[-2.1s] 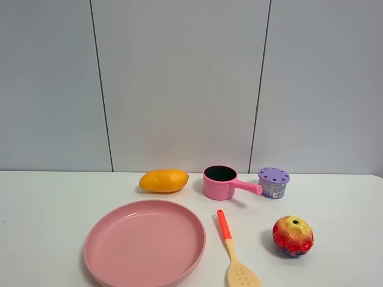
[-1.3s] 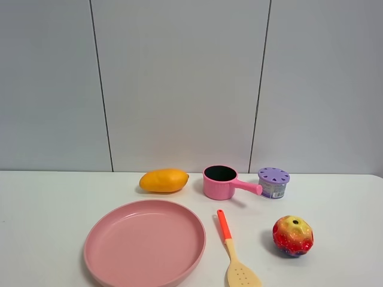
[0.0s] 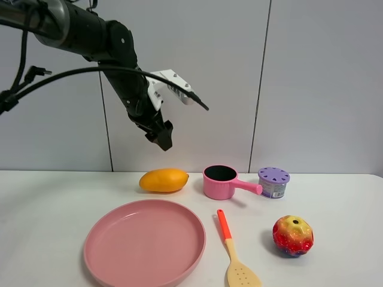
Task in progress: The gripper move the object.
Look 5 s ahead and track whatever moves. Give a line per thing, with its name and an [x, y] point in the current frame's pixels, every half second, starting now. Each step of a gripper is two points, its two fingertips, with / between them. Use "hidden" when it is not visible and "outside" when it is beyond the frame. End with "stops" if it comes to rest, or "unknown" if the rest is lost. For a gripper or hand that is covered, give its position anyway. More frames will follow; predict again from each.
orange mango: [164, 181] [164, 181] [164, 181] [164, 181] [164, 166] [166, 104] [214, 112] [240, 131] [267, 150] [280, 167] [276, 180]
black robot gripper: [168, 149]/[166, 145] [172, 180]/[169, 173] [172, 184]/[170, 176] [173, 188]/[170, 178] [175, 175]/[171, 164] [183, 107]/[174, 100] [232, 123]/[219, 115] [254, 147]/[243, 137] [275, 171]/[267, 159] [286, 190]/[279, 178] [285, 203]/[278, 190]

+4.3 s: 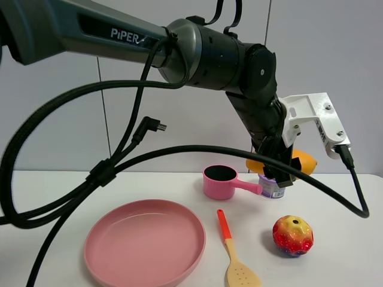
orange mango: [281, 162] [277, 175] [273, 189] [268, 193] [262, 190] [263, 202] [264, 202] [265, 196] [265, 197] [264, 198] [264, 201]
black robot gripper: [287, 186]/[279, 173] [285, 198]/[278, 185] [284, 211]/[277, 197] [279, 214]/[272, 201] [271, 211]/[265, 199] [272, 221]/[266, 209] [271, 223]/[267, 210] [271, 218]/[267, 205] [271, 218]/[267, 205] [271, 205]/[264, 189] [250, 137]/[238, 129]

